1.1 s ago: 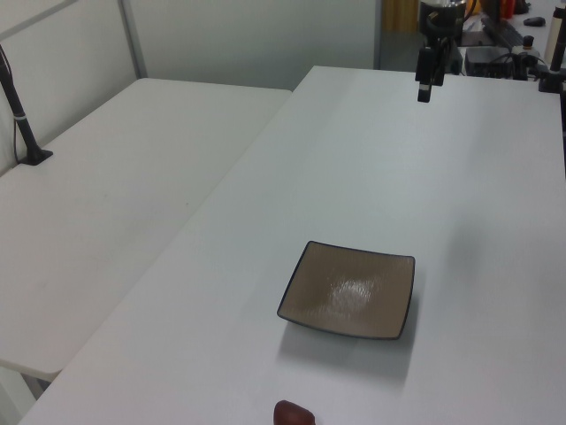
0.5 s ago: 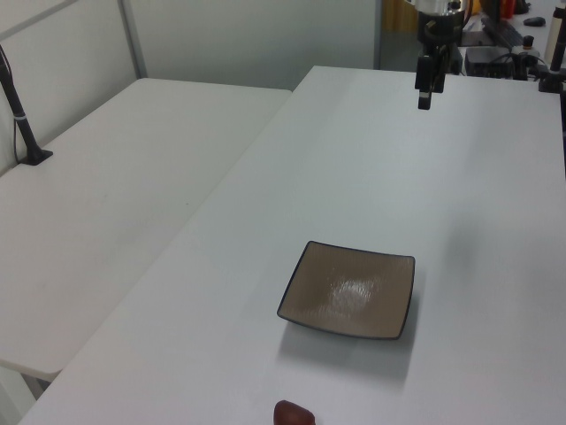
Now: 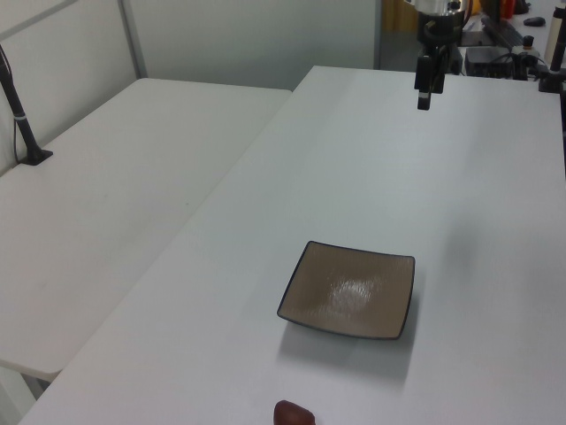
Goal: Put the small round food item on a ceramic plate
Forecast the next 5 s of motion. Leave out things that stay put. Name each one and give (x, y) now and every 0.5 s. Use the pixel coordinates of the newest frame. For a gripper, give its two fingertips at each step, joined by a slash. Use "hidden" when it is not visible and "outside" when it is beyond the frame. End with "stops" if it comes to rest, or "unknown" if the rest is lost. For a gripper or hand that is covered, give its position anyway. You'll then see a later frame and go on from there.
small dark red food item: (294, 418) (294, 418) (294, 418) (294, 418) (294, 418) (294, 418) (294, 418) (294, 418) (294, 418) (296, 401) (320, 348)
gripper: (437, 95)/(424, 110) (403, 123)/(384, 137) (363, 166)/(342, 180) (338, 225)/(317, 242) (332, 291)/(313, 320) (319, 339)/(299, 375) (307, 369)/(286, 407) (301, 387)/outside (299, 410)/outside (290, 415)/outside (319, 358)/(317, 365)

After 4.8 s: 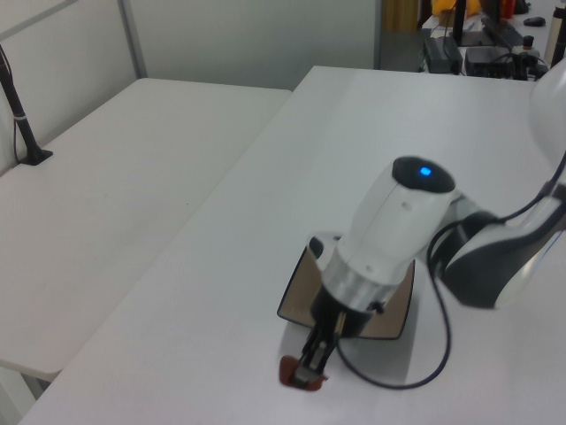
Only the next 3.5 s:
small dark red food item: (301, 374) (352, 305) (362, 255) (346, 294) (354, 300) stops
gripper: (296, 380)/(293, 388) (352, 309)/(351, 316) (363, 250)/(360, 262) (368, 231)/(358, 266) (396, 187)/(389, 217) (424, 126)/(408, 149) (426, 104)/(413, 118) (424, 96)/(411, 110)

